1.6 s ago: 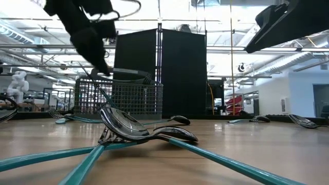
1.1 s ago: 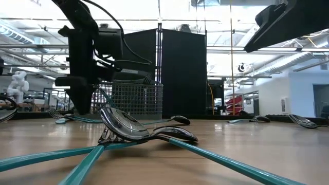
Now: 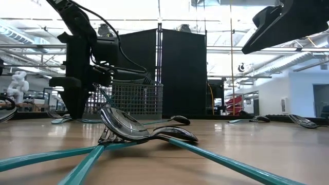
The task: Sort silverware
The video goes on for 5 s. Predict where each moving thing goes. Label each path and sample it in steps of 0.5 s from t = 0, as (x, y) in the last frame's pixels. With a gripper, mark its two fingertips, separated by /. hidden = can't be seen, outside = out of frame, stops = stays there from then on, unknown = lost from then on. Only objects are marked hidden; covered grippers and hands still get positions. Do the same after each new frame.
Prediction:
teal-handled spoon: (62, 119) (62, 119) (63, 119) (68, 119) (74, 119) stops
robot's left gripper: (78, 119)/(74, 121) (76, 120)/(74, 121) (75, 121)/(75, 121) (88, 117)/(88, 117) (92, 116)/(90, 116) (83, 117)/(82, 117) (84, 120)/(83, 121) (82, 125)/(82, 125) (82, 125)/(82, 125) (89, 111)/(89, 111) (79, 112)/(77, 113)

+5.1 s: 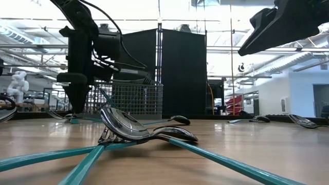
robot's left gripper: (80, 112)/(78, 113) (85, 113)/(83, 113) (85, 113)/(83, 113) (81, 116)/(79, 117) (78, 118)/(76, 120) (81, 118)/(78, 118) (82, 117)/(79, 118) (86, 106)/(83, 107) (85, 114)/(82, 115) (82, 122)/(78, 123) (79, 123)/(79, 123)

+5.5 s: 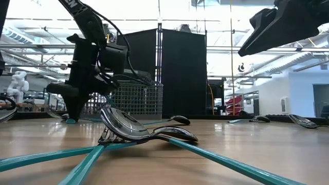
teal-handled fork: (74, 117) (76, 116) (80, 105) (113, 72) (125, 72) (130, 81) (134, 92) (135, 96) stops
teal-handled spoon: (69, 119) (48, 118) stops
robot's left gripper: (69, 120)/(69, 120) (61, 112)/(61, 112) (61, 103)/(61, 103) (108, 77)/(108, 77) (127, 56)/(127, 56) (127, 74)/(127, 74) (130, 80)/(127, 81) (135, 66)/(130, 69) (131, 39)/(129, 43) (122, 32)/(122, 26) outside
robot's right gripper: (247, 53)/(240, 53) (243, 54)/(237, 54) (243, 54)/(237, 54) (243, 54)/(237, 55) (241, 65)/(236, 65) (206, 25)/(209, 26) (203, 31)/(206, 32) (203, 32)/(206, 32) (201, 23)/(203, 23) (200, 22)/(202, 21) (199, 17)/(201, 16)

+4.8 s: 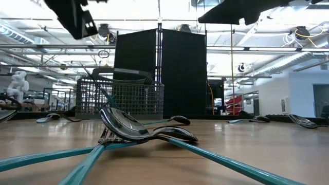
teal-handled fork: (91, 156) (91, 156) (91, 156) (97, 156) (104, 155) (109, 153) (114, 140) (120, 112) (126, 84) (132, 74) (133, 83)
teal-handled spoon: (188, 146) (188, 146) (188, 146) (189, 146) (193, 149) (201, 154) (208, 157) (213, 156) (218, 156) (221, 155) (221, 155)
robot's left gripper: (81, 38)/(75, 30) outside outside (108, 149)/(61, 159) (108, 158)/(72, 169) (95, 163)/(92, 163) (130, 61)/(130, 61) (133, 36)/(133, 36) (122, 50)/(122, 50) (129, 70)/(129, 70) (134, 76)/(130, 78)
robot's right gripper: (200, 21)/(202, 20) (198, 14)/(201, 14) (199, 15)/(201, 16) (199, 19)/(201, 21) (201, 20)/(202, 22) (201, 22)/(203, 24) (202, 23)/(203, 25) (203, 27)/(204, 29) (207, 40)/(208, 40) (208, 47)/(208, 45) (209, 49)/(209, 47)

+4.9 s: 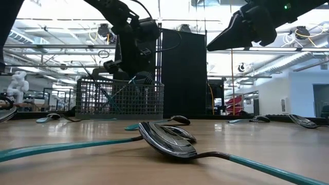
teal-handled fork: (133, 80) (137, 96) stops
robot's left gripper: (132, 77)/(130, 77) (138, 68)/(134, 71) (153, 34)/(153, 33) outside outside (18, 48)/(17, 41) outside outside outside outside outside
robot's right gripper: (209, 49)/(209, 47) (209, 49)/(209, 47) (210, 50)/(210, 48) (215, 45)/(214, 43) (210, 24)/(210, 25) (208, 7)/(208, 14) outside/(217, 6) (232, 10)/(226, 19) (242, 37)/(235, 40) (243, 39)/(235, 41) (247, 44)/(239, 47)

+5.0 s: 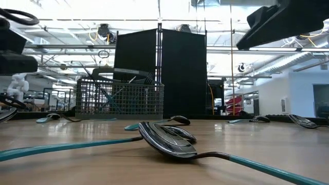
teal-handled fork: hidden hidden hidden hidden (101, 27) (126, 47) (138, 56) (137, 63) (134, 71) (132, 86) (131, 93)
robot's left gripper: outside outside outside outside (104, 33)/(104, 33) (132, 50)/(132, 50) (143, 50)/(143, 50) (139, 57)/(139, 57) (138, 63)/(138, 63) (136, 66)/(139, 65) (135, 67)/(138, 67)
robot's right gripper: (247, 44)/(239, 47) (249, 47)/(240, 50) (249, 47)/(240, 50) (248, 47)/(240, 49) (244, 46)/(236, 47) (233, 60)/(227, 59) (221, 67)/(218, 61) (210, 66)/(209, 60) (199, 64)/(200, 59) (200, 67)/(201, 62) (200, 67)/(201, 62)

